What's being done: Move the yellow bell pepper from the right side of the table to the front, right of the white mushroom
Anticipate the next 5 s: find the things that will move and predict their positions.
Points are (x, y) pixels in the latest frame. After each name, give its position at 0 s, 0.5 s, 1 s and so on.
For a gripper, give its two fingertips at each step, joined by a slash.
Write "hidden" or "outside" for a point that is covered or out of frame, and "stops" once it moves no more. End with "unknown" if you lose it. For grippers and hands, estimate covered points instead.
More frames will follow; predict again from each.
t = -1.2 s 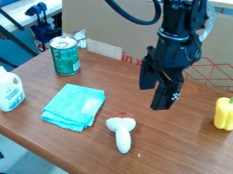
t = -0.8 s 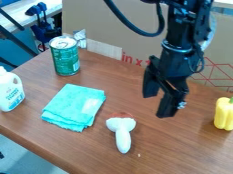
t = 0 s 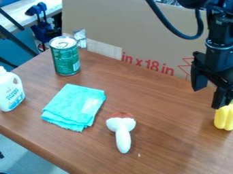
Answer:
yellow bell pepper: (225, 114) (225, 114) (225, 114) (225, 113) (217, 117) (199, 132) (180, 147) (165, 159) (166, 161) (165, 160) (164, 158)
black robot gripper: (200, 89)/(220, 107) (209, 87)/(228, 105) (215, 89)/(232, 106) (218, 95)/(232, 110) (216, 103)/(225, 111) (199, 118)/(206, 126) (181, 133)/(187, 140) (167, 146)/(172, 152) (169, 150)/(173, 157) (164, 143)/(171, 156) (154, 129)/(167, 153)

